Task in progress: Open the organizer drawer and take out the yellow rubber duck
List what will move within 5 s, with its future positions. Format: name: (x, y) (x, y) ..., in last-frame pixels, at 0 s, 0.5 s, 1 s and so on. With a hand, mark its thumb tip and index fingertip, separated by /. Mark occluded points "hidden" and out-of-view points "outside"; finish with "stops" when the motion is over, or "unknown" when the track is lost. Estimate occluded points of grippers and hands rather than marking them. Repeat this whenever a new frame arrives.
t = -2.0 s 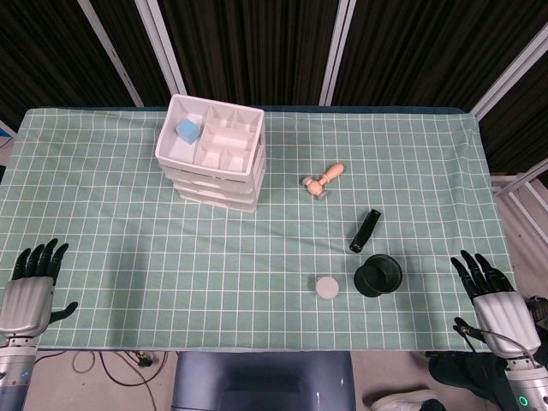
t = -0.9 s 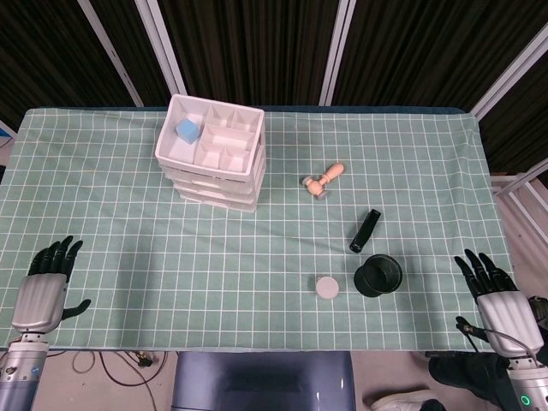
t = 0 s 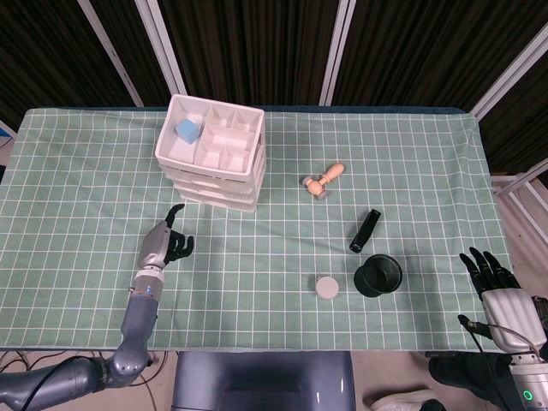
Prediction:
white drawer organizer: (212, 153) (212, 153) (212, 153) (212, 153) (214, 155) (215, 157) (215, 162) stops
clear plastic drawer: (217, 175) (217, 175) (217, 175) (217, 175) (218, 177) (218, 182) (217, 189) (217, 191) (217, 191) (216, 193) (215, 199)
yellow rubber duck: hidden hidden hidden hidden hidden (217, 193) (217, 200) (217, 202) (217, 202) (217, 205) (214, 212)
blue cube: (188, 131) (188, 131) (188, 131) (188, 131) (189, 134) (190, 137) (190, 142) stops
small brass bell: hidden hidden hidden hidden hidden (187, 190) (186, 198) (186, 200) (186, 200) (185, 203) (183, 209)
left robot hand: (191, 237)/(183, 205) (218, 228)/(210, 199) (225, 223)/(218, 197) (229, 221)/(222, 195) (230, 220)/(227, 199) (229, 223)/(229, 205) (224, 236)/(227, 216) (221, 244)/(226, 223) (223, 228)/(229, 205) (216, 227)/(222, 212) (214, 229)/(219, 218)

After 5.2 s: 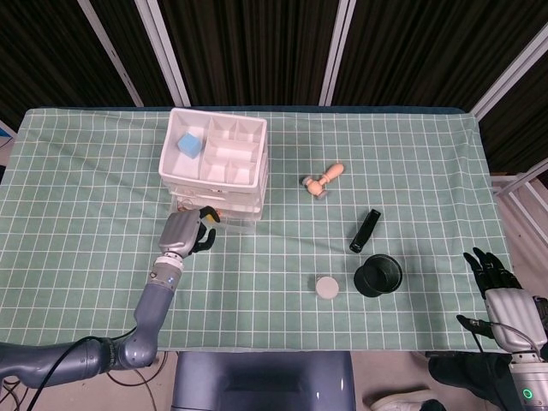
clear plastic drawer: (215, 200) (214, 208) (212, 218) (211, 223) stops
yellow rubber duck: (213, 215) (212, 221) (210, 230) (207, 235) (207, 236) (207, 236) (207, 236) hidden hidden hidden hidden
small brass bell: (182, 211) (181, 216) (178, 226) (177, 232) hidden hidden hidden hidden hidden hidden hidden
left robot hand: (213, 230)/(218, 220) (212, 238)/(218, 226) (210, 247)/(215, 237) (207, 253)/(212, 243) (214, 257)/(220, 230) (215, 237)/(231, 212) (217, 237)/(225, 229) (213, 239)/(220, 234) stops
right robot hand: (457, 317)/(464, 253) (457, 317)/(464, 253) (458, 315)/(466, 252) (458, 315)/(466, 252) (458, 315)/(466, 252) (458, 314)/(467, 251) (460, 311)/(471, 248) stops

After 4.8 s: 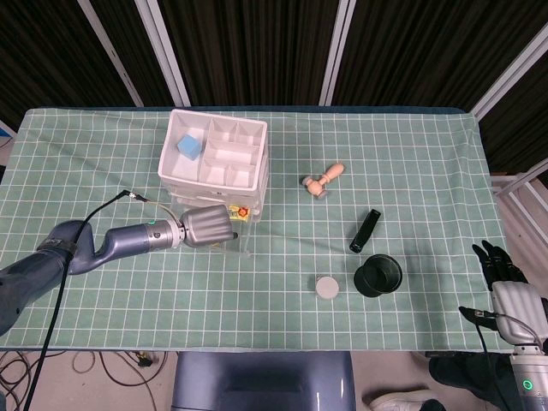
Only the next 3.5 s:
left robot hand: (209, 241)/(216, 235) (210, 233)/(218, 228) (219, 236)/(228, 231) (217, 285)/(225, 280) (212, 311)/(222, 306) (210, 310)/(223, 303) (202, 304)/(216, 292) (182, 301)/(192, 271)

